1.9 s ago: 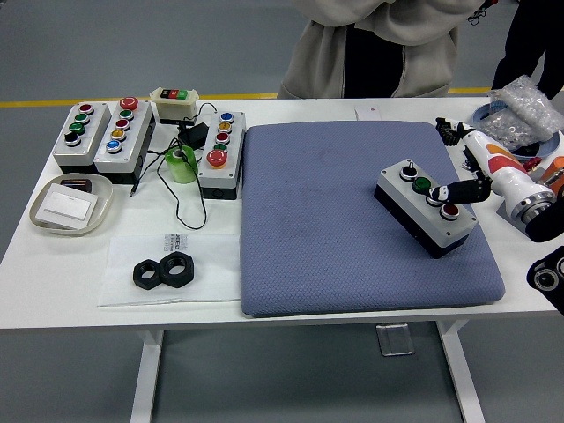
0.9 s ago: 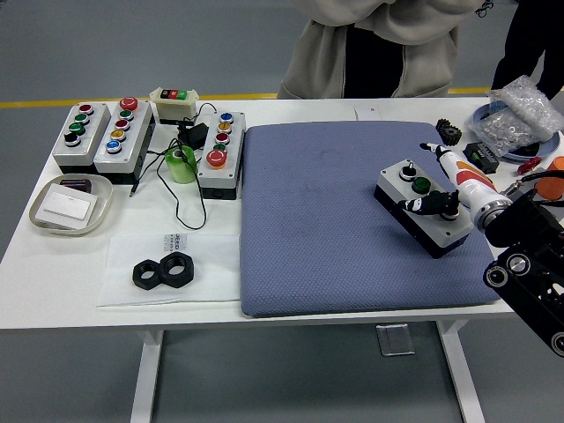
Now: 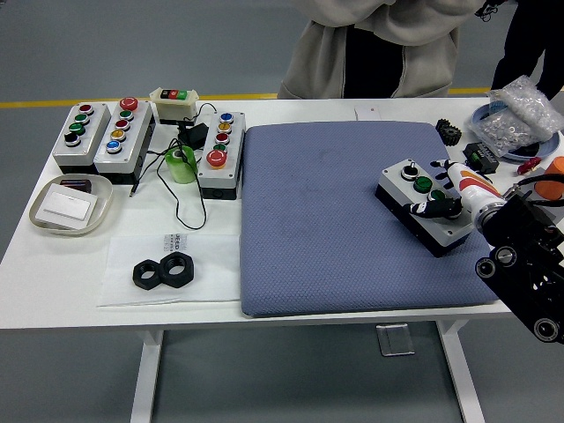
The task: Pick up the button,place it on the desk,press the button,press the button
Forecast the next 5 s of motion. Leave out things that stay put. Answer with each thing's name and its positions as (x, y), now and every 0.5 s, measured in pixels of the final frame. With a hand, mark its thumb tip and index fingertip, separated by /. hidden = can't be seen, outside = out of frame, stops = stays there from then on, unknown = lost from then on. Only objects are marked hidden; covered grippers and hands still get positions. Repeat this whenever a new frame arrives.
grey four-button control box: (426, 207) (428, 206) (427, 209) (418, 219) (409, 224) stops
white five-fingered robot hand: (404, 208)/(431, 164) (406, 212)/(430, 172) (412, 221)/(426, 177) (409, 236)/(409, 187) (408, 243)/(393, 193) (408, 249)/(385, 199) (412, 249)/(384, 201) (414, 249)/(382, 201) (418, 246)/(380, 193) (420, 236)/(380, 179) (436, 184)/(426, 109)

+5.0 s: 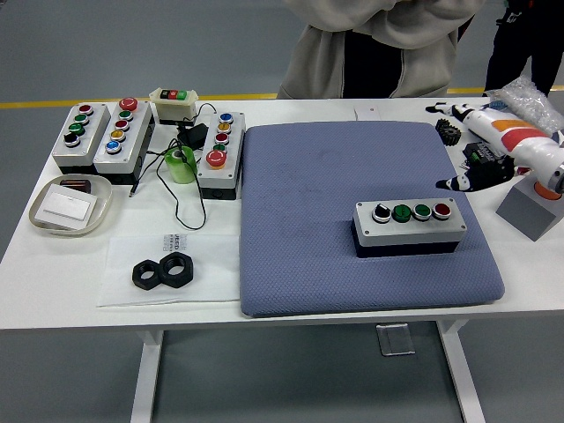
white five-fingered robot hand: (436, 184)/(426, 109) (457, 174)/(461, 137) (449, 212)/(451, 180) (442, 237)/(444, 208) (438, 239)/(440, 209) (425, 234)/(426, 204) (420, 235)/(419, 205) (420, 245)/(423, 212) (431, 212)/(431, 181) (443, 189)/(447, 139) (456, 167)/(466, 104)

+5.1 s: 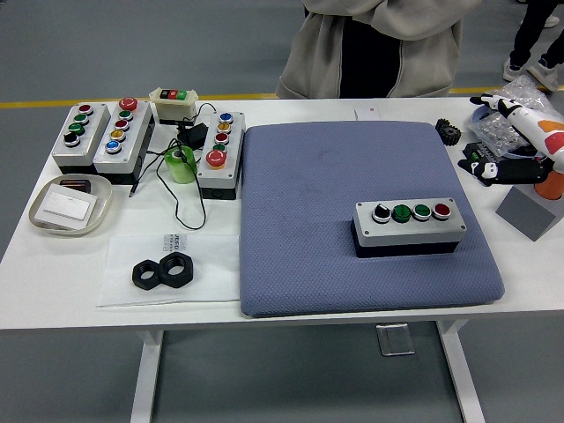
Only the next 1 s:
white five-fingered robot hand: (458, 163)/(470, 100) (484, 117)/(514, 66) (558, 155)/(542, 75)

